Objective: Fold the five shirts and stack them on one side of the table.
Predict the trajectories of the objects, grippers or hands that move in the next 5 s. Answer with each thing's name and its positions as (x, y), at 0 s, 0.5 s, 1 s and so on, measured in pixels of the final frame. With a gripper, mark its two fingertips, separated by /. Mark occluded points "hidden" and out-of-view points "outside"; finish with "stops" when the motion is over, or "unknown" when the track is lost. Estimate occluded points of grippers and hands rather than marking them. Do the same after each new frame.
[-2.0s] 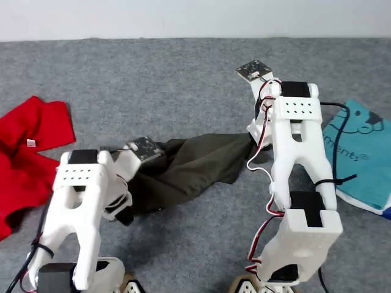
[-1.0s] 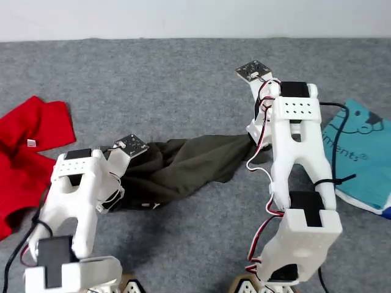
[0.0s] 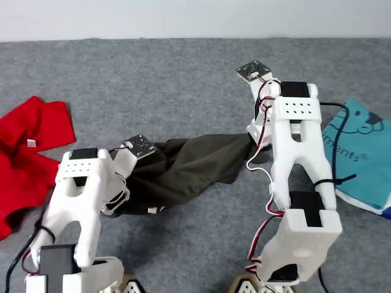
dark olive t-shirt: (178, 170) (179, 170) (179, 169) (180, 164) (180, 156) (174, 141) (167, 134) (176, 173) (181, 181) stops
left gripper: (114, 206)/(117, 209) (116, 202)/(119, 205) (118, 198)/(121, 200) (115, 176)/(119, 179) (109, 144)/(113, 146) (79, 112)/(84, 114) (46, 102)/(51, 105) (74, 154)/(78, 156) (95, 180)/(98, 183) stops
right gripper: (257, 140)/(253, 142) (257, 138)/(253, 140) (258, 135)/(254, 137) (262, 126)/(258, 128) (268, 111)/(264, 113) (287, 93)/(282, 95) (307, 84)/(302, 87) (269, 126)/(265, 129) (229, 161)/(224, 164) (234, 150)/(224, 150) (235, 163)/(222, 163)

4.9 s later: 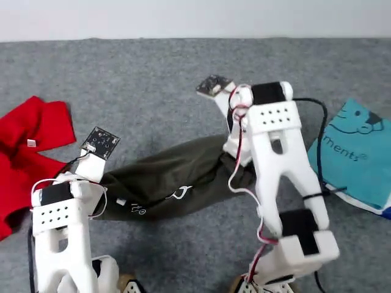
dark olive t-shirt: (181, 181) (181, 181) (181, 181) (181, 181) (181, 181) (184, 166) (189, 130) (194, 94) (202, 127) (211, 176) (211, 156)
left gripper: (97, 182)/(101, 184) (96, 180)/(100, 183) (96, 180)/(100, 183) (96, 180)/(100, 183) (98, 181)/(101, 184) (84, 159)/(88, 161) (46, 101)/(50, 103) (8, 43)/(12, 46) (0, 69)/(4, 72) (0, 116)/(4, 120) (26, 96)/(31, 98)
right gripper: (238, 158)/(224, 159) (223, 181)/(213, 182) (223, 173)/(213, 174) (217, 170)/(212, 171) (220, 160)/(216, 162) (249, 131)/(245, 133) (311, 79)/(306, 80) (374, 26)/(368, 27) (388, 62)/(381, 63) (389, 120)/(382, 122) (360, 70)/(354, 71)

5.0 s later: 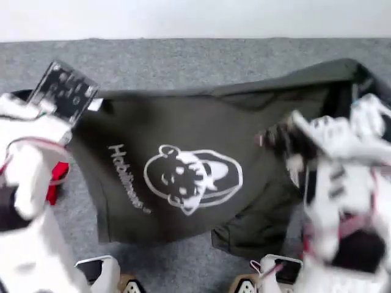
dark olive t-shirt: (211, 156) (199, 145) (200, 154) (202, 163) (202, 170) (202, 176) (201, 183) (200, 185) stops
left gripper: (26, 96)/(31, 98) (75, 66)/(79, 68) (90, 83)/(95, 86) (106, 101)/(110, 103) (109, 124)/(113, 127) (102, 151)/(106, 154) (95, 178)/(100, 181) (90, 185)/(96, 187) (84, 177)/(94, 179) (87, 169)/(99, 171) (103, 161)/(114, 162)
right gripper: (360, 70)/(354, 71) (313, 56)/(309, 57) (298, 74)/(293, 76) (282, 93)/(278, 96) (276, 123)/(272, 125) (276, 160)/(272, 162) (276, 196)/(272, 198) (277, 205)/(272, 207) (277, 196)/(271, 197) (276, 183)/(269, 183) (270, 164)/(263, 164)

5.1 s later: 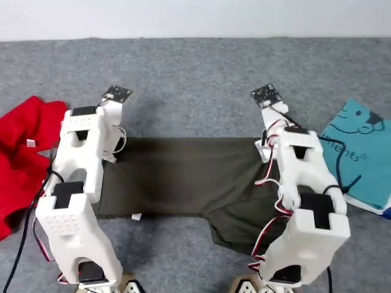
dark olive t-shirt: (198, 184) (198, 184) (198, 184) (198, 184) (198, 184) (198, 183) (197, 182) (195, 179) stops
left gripper: (108, 159)/(119, 160) (123, 159)/(136, 158) (165, 170)/(179, 171) (209, 208)/(218, 215) (231, 237)/(237, 248) (240, 234)/(244, 242) (243, 218)/(246, 221) (231, 192)/(234, 195) (226, 180)/(230, 184) (230, 186)/(236, 192) (236, 191)/(240, 196)
right gripper: (268, 159)/(261, 159) (285, 162)/(277, 161) (321, 171)/(313, 170) (352, 192)/(345, 190) (359, 201)/(353, 198) stops

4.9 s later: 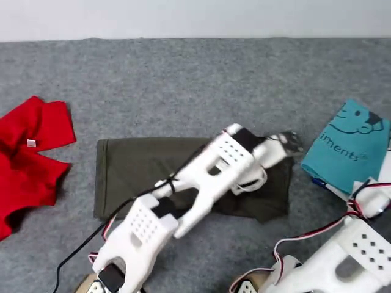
left gripper: (235, 193)/(240, 199) (236, 184)/(241, 188) (238, 179)/(243, 184) (239, 183)/(244, 188) (240, 182)/(244, 186) (243, 175)/(247, 180) (229, 170)/(234, 174) (227, 168)/(233, 173) (229, 168)/(234, 173) (230, 168)/(236, 173) (225, 183)/(231, 189)
right gripper: (358, 200)/(352, 197) (357, 200)/(351, 197) (357, 200)/(351, 197) (357, 200)/(351, 197) (357, 200)/(351, 197) (357, 200)/(351, 197) (357, 200)/(351, 197) (355, 199)/(349, 196) (353, 198)/(347, 195) stops

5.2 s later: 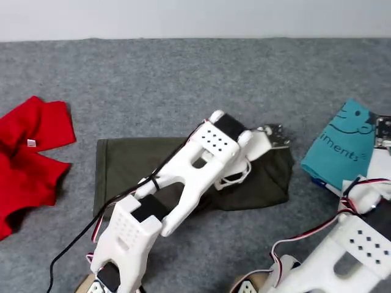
left gripper: (216, 190)/(222, 197) (213, 183)/(219, 188) (198, 176)/(208, 182) (198, 186)/(209, 193) (211, 198)/(218, 206) (205, 184)/(215, 189) (212, 177)/(223, 182) (208, 170)/(219, 173) (155, 150)/(172, 153) (95, 160)/(115, 166) (87, 167)/(108, 173)

